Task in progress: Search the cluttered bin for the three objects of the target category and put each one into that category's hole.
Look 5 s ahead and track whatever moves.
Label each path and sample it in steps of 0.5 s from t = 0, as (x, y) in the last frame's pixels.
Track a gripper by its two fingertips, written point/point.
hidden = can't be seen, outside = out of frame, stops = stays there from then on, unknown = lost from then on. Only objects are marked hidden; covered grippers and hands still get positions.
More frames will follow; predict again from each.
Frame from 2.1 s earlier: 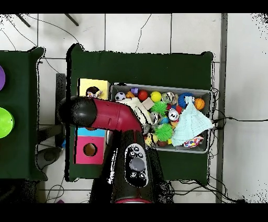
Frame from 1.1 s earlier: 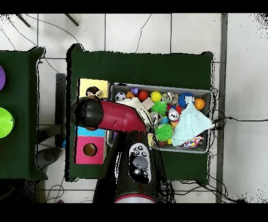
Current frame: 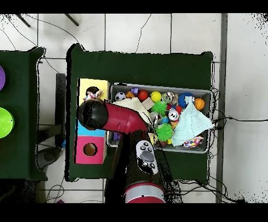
gripper: (98, 102)/(98, 102) (94, 99)/(94, 99) (89, 99)/(89, 99) (89, 99)/(89, 99) (90, 100)/(90, 100) (91, 100)/(91, 100) (93, 101)/(93, 101) (95, 98)/(95, 98) (97, 93)/(97, 93) (97, 93)/(97, 93) (93, 95)/(93, 95)

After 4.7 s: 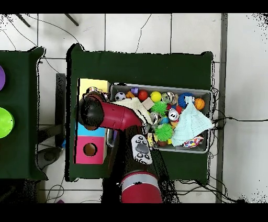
gripper: (97, 93)/(97, 93) (94, 94)/(94, 94) (89, 96)/(89, 96) (89, 95)/(89, 95) (90, 96)/(90, 96) (93, 95)/(93, 95) (96, 92)/(96, 92) (96, 90)/(96, 90) (96, 90)/(96, 90) (95, 96)/(95, 96) (94, 97)/(94, 97)

